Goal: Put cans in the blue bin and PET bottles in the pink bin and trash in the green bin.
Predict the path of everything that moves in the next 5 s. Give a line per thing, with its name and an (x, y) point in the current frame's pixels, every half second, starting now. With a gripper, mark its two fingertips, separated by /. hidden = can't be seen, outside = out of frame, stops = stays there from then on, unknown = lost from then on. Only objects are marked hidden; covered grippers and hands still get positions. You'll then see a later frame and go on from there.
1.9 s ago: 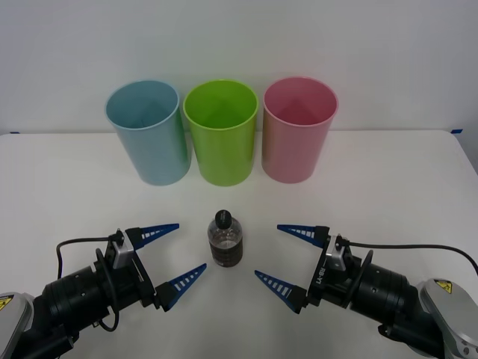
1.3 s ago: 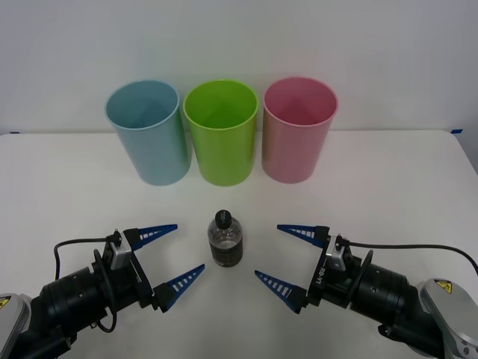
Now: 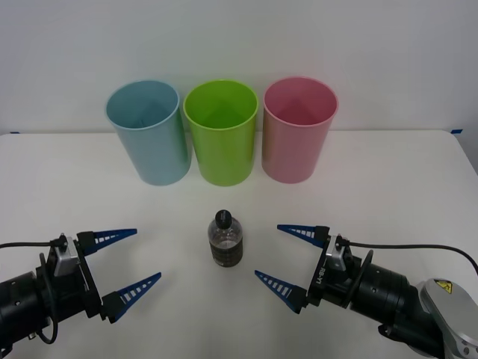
robot's left gripper: (160, 273)/(138, 232) (123, 281)/(98, 237) (91, 307)/(66, 258) (84, 322)/(61, 271) (79, 320)/(56, 269) (80, 322)/(58, 271) (83, 323)/(61, 272) (87, 327)/(66, 276) stops

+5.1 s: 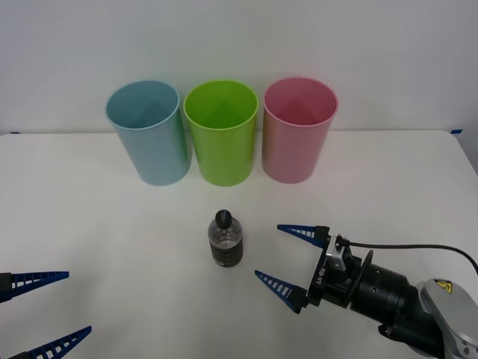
robot's right gripper: (258, 271)/(278, 229) (258, 271)/(278, 229) (258, 271)/(278, 229) (258, 276)/(279, 235) (257, 276)/(278, 234) (256, 275)/(278, 234) (240, 276)/(263, 235) (230, 269)/(254, 230) (219, 266)/(244, 228) (212, 263)/(237, 226) (208, 261)/(235, 225)

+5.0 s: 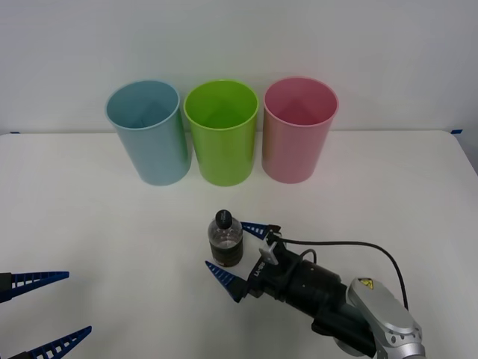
clear PET bottle with black cap and label: (226, 239) (226, 239) (225, 239) (225, 239) (227, 238) (237, 238) (261, 225) (283, 192) (296, 141) (302, 92) (301, 73)
robot's right gripper: (208, 261)/(235, 225) (205, 257)/(232, 221) (206, 252)/(227, 223) (214, 239)/(219, 231) (213, 239)/(219, 231) (223, 238)/(229, 230) (251, 223)/(258, 215) (267, 190)/(274, 182) (279, 137)/(286, 130) (288, 86)/(297, 80) (290, 54)/(299, 50)

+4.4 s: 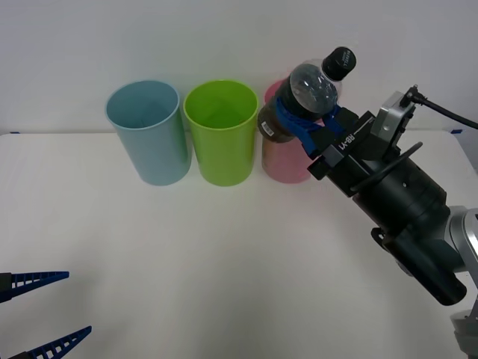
clear PET bottle with black cap and label: (302, 96) (301, 77) (301, 57) (305, 49) (308, 55) (310, 64) (312, 66) (314, 67) (301, 112) (297, 133) (300, 136)
robot's right gripper: (285, 94)/(294, 88) (290, 57)/(300, 53) (288, 44)/(297, 41) (295, 44)/(304, 42) (297, 53)/(306, 50) (299, 63)/(308, 60) (301, 66)/(310, 64) (300, 67)/(320, 61) (291, 69)/(336, 55) (292, 68)/(338, 54) (273, 47)/(318, 30)

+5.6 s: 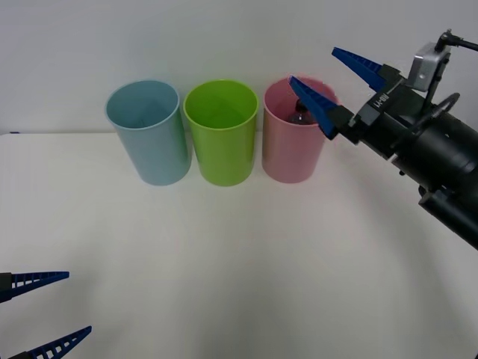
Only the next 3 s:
robot's right gripper: (297, 81)/(335, 54) (326, 175)/(353, 132) (321, 232)/(344, 183) (322, 271)/(338, 217) (327, 293)/(339, 237) (328, 301)/(340, 244) (328, 301)/(340, 244)

